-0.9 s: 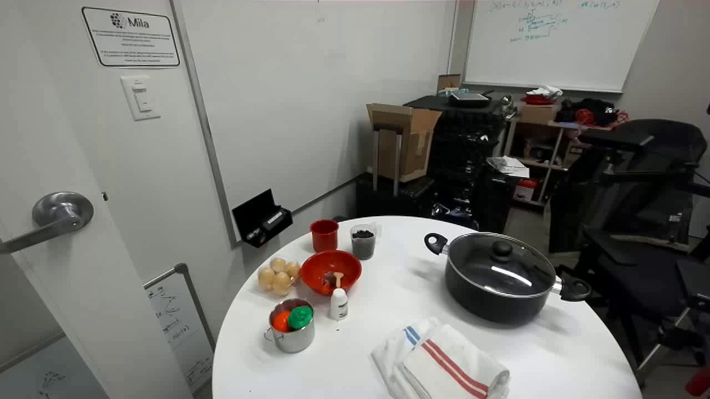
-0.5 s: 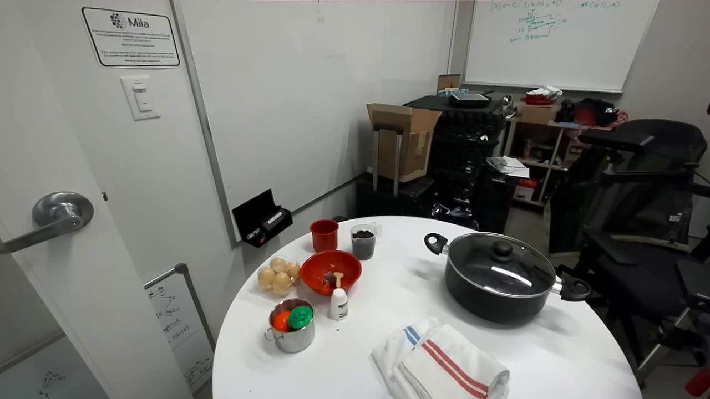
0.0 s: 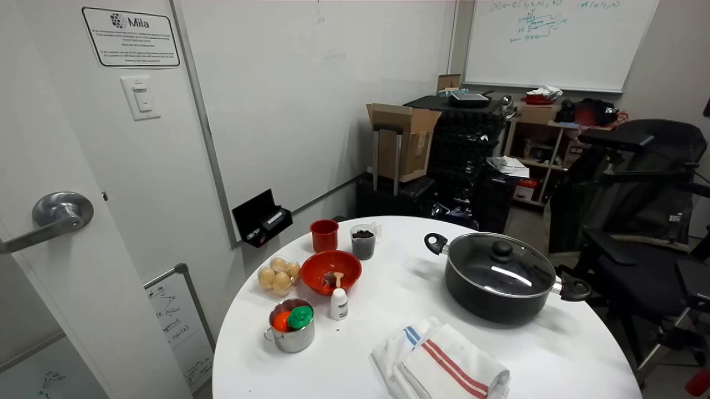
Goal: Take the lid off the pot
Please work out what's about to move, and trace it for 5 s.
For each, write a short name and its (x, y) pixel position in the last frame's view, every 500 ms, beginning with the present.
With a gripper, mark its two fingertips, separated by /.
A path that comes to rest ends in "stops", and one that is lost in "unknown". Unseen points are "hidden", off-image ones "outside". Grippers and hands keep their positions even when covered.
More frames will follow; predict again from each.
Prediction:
glass lid with black knob: (500, 264) (500, 264) (500, 264) (500, 264) (500, 264) (500, 264) (500, 264) (498, 263) (496, 262) (497, 254) (484, 257)
gripper: outside (639, 145)/(620, 149) (591, 183)/(555, 187) (562, 209)/(519, 211) (544, 234)/(501, 235) (534, 248)/(492, 245) (526, 251)/(487, 245) (513, 254)/(489, 249) (509, 251)/(489, 246) (509, 242)/(489, 237) (498, 240)/(476, 237)

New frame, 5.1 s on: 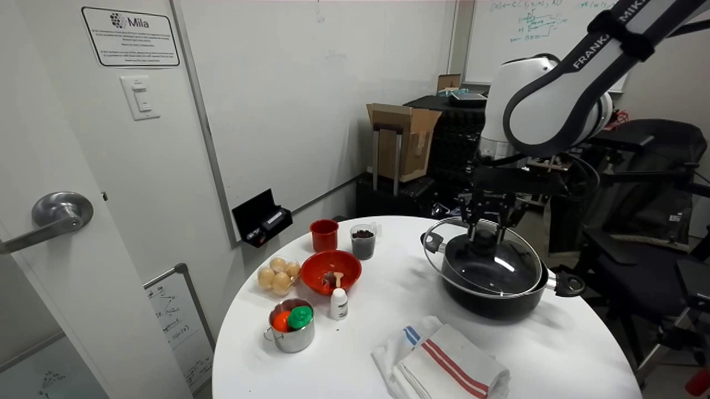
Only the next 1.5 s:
glass lid with black knob: (483, 257) (462, 283) (448, 327) (444, 351)
gripper: (495, 241)/(473, 239) (471, 260)/(448, 264) (455, 296)/(436, 308) (447, 324)/(433, 339)

